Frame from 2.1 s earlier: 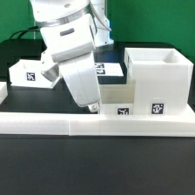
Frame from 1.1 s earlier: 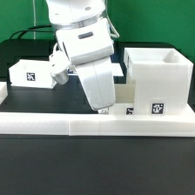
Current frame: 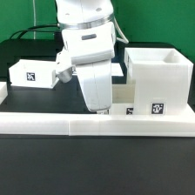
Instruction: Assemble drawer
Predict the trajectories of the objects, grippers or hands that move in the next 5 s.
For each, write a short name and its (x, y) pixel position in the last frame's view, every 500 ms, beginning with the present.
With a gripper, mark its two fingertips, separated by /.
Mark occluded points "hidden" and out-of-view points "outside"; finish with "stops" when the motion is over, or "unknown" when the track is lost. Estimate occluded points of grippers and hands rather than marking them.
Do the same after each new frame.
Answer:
white drawer with knob: (126, 101) (127, 100) (139, 100) (142, 100) (144, 100) stops
gripper: (102, 114)/(99, 96) (103, 104)/(99, 87) (116, 106)/(112, 89) (117, 108)/(113, 92) (91, 103)/(87, 87) (77, 91)/(76, 80) (77, 91)/(76, 80) (56, 80)/(65, 71) (51, 78)/(70, 69) (43, 71)/(69, 67) (40, 68)/(68, 65)

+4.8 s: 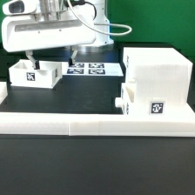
white drawer with knob: (36, 74) (36, 74) (36, 74) (36, 74) (36, 74) (37, 74) (37, 74) (46, 70) (56, 66) (63, 72) (69, 77)
gripper: (39, 68)/(67, 65) (41, 68)/(69, 66) (46, 68)/(72, 67) (46, 77)/(71, 76) (49, 77)/(69, 77) (57, 77)/(60, 77) (58, 77)/(59, 77) (70, 69)/(72, 68) (78, 65)/(79, 65) (78, 68)/(79, 68) (74, 72)/(75, 71)

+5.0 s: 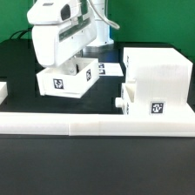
white drawer with knob: (69, 77) (79, 79) (93, 80) (97, 82) (102, 81) (105, 82) (109, 84) (111, 84) (113, 84) stops
gripper: (74, 72)/(75, 71) (78, 76)/(78, 75) (86, 76)/(86, 76) (90, 78)/(89, 77) (93, 77)/(93, 76) (95, 78)/(95, 77) (98, 81)/(98, 80) (101, 82)/(101, 81) (106, 81)/(106, 80) stops

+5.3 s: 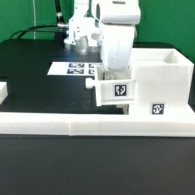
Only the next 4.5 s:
white drawer with knob: (145, 100) (144, 100) (144, 101) (144, 101) (144, 101) (144, 101) (145, 101) (145, 101) (145, 101) (147, 96)
white drawer with knob: (117, 84) (117, 84) (116, 83) (116, 83) (116, 83) (118, 83) (125, 83) (140, 83) (140, 83) (154, 79)
white drawer housing box: (159, 81) (158, 81) (158, 81) (158, 81) (158, 81) (158, 81) (159, 81) (159, 81) (159, 81) (164, 79)
gripper: (108, 81)/(108, 80) (106, 82)/(106, 80) (106, 72)/(103, 64) (77, 57)/(74, 50) (62, 65)/(58, 56) (61, 81)/(57, 69) (95, 86)/(90, 73) (113, 87)/(108, 73) (113, 86)/(108, 73) (125, 85)/(118, 71)

